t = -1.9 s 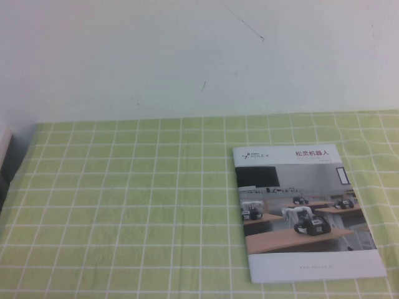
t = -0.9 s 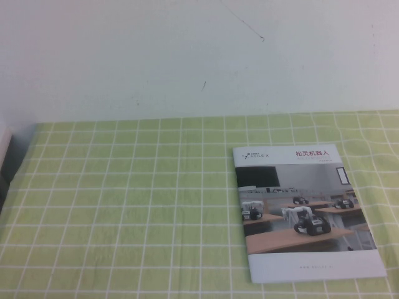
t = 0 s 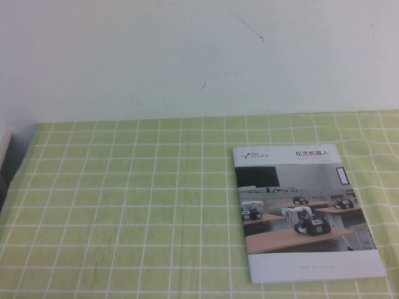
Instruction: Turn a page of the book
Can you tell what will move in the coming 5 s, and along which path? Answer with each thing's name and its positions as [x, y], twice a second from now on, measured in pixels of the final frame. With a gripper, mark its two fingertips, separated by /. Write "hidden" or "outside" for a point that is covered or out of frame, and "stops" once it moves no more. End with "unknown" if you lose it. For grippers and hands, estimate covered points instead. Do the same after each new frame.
robot's left gripper: outside outside outside [17, 197]/[17, 197] [138, 164]/[138, 164] [235, 187]/[235, 187] [248, 210]/[248, 210] [239, 218]/[239, 219] stops
robot's right gripper: outside outside outside outside outside [396, 220]/outside [378, 224]/[398, 219] [364, 225]/[392, 221] [351, 231]/[378, 229] [343, 232]/[369, 231] [339, 228]/[365, 230]

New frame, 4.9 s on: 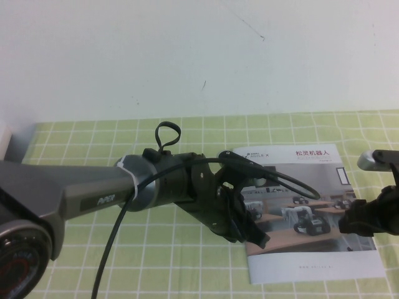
white robot brochure: [303, 214] [300, 212] [295, 207] [290, 203] [284, 199] [278, 196] [245, 203] [226, 208] [233, 206] [256, 209] [275, 214]
robot's left gripper: [239, 219]/[240, 219] [239, 219]/[239, 219] [239, 220]/[239, 220] [239, 222]/[239, 222] [238, 213]/[239, 213] [231, 201]/[231, 201] [231, 198]/[231, 198] [172, 188]/[172, 188] [173, 192]/[173, 192] [216, 213]/[216, 213] [210, 170]/[210, 170]
robot's right gripper: [340, 229]/[366, 230] [336, 219]/[362, 225] [324, 207]/[342, 213] [302, 190]/[315, 196] [295, 185]/[307, 190] [292, 183]/[303, 189] [288, 183]/[298, 188] [296, 199]/[302, 200] [299, 209]/[305, 209] [302, 208]/[308, 209] [305, 197]/[312, 197]

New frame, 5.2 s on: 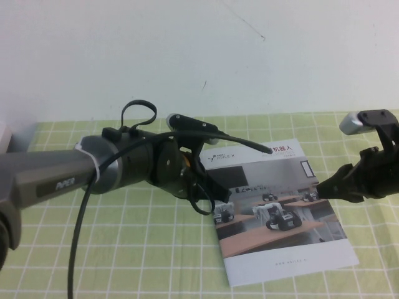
white robot brochure: [275, 214] [275, 214] [277, 214] [277, 214] [277, 211] [277, 208] [278, 206] [278, 204] [279, 203] [278, 206] [278, 209]
robot's left gripper: [204, 176]/[204, 176] [216, 195]/[216, 195] [219, 197]/[219, 197] stops
robot's right gripper: [317, 191]/[324, 190] [327, 192]/[342, 187] [322, 209]/[344, 203] [313, 214]/[333, 212] [303, 208]/[323, 208] [298, 202]/[315, 204] [293, 194]/[312, 198] [284, 183]/[300, 190] [281, 184]/[296, 190] [268, 189]/[275, 198] [275, 210]/[281, 215]

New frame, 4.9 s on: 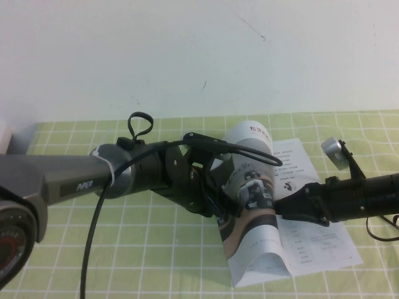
white robot brochure: [277, 209] [278, 210] [279, 210] [278, 209] [278, 209] [278, 209] [278, 209] [278, 209] [275, 204] [272, 189] [259, 173]
robot's left gripper: [220, 198]/[220, 198] [220, 199]/[220, 199] [245, 156]/[245, 156] [322, 229]/[322, 229] [311, 248]/[311, 248] [308, 252]/[308, 253] [307, 253]/[308, 253] [308, 253]/[308, 253] [285, 239]/[285, 239] [256, 213]/[256, 213] [185, 171]/[185, 171]
robot's right gripper: [274, 207]/[280, 212] [277, 213]/[283, 217] [278, 214]/[284, 218] [278, 214]/[284, 218] [279, 214]/[284, 218] [286, 216]/[290, 218] [319, 206]/[320, 206] [320, 210]/[321, 210] stops

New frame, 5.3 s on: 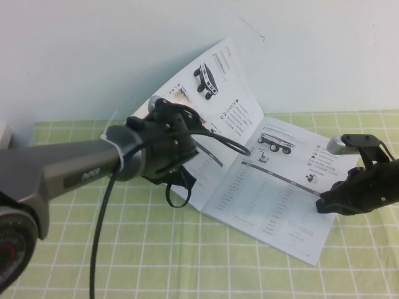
white robot brochure: [239, 163] [241, 169] [246, 175] [247, 177] [242, 194] [238, 208] [238, 210] [238, 212] [239, 219] stops
robot's left gripper: [150, 162]/[150, 162] [164, 186]/[164, 186] [202, 194]/[202, 194] [180, 90]/[180, 90] [165, 95]/[165, 96] [167, 88]/[167, 88] [166, 116]/[166, 116] [182, 189]/[183, 189] [181, 205]/[181, 205] [178, 142]/[178, 142] [108, 137]/[108, 137]
robot's right gripper: [321, 214]/[321, 214] [335, 214]/[335, 214] [338, 158]/[338, 158] [251, 150]/[251, 149] [216, 197]/[216, 197] [206, 220]/[206, 220] [289, 169]/[289, 168] [308, 197]/[308, 197] [318, 216]/[319, 216] [311, 153]/[312, 153] [394, 143]/[395, 142]

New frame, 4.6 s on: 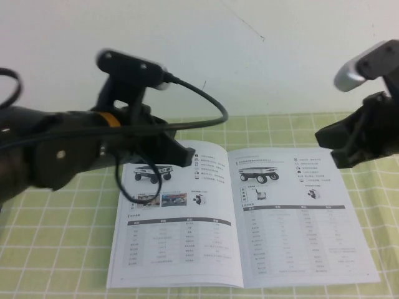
robot's left gripper: [169, 120]/[169, 120] [95, 159]/[95, 159] [49, 264]/[49, 264] [41, 296]/[42, 296] [41, 296]/[42, 296] [41, 296]/[41, 296] [41, 296]/[41, 296] [41, 296]/[41, 296] [41, 296]/[41, 296] [11, 275]/[11, 275] outside
robot's right gripper: [317, 139]/[318, 139] outside [385, 251]/[386, 251] [381, 265]/[382, 264] [383, 260]/[384, 260] outside outside outside stops

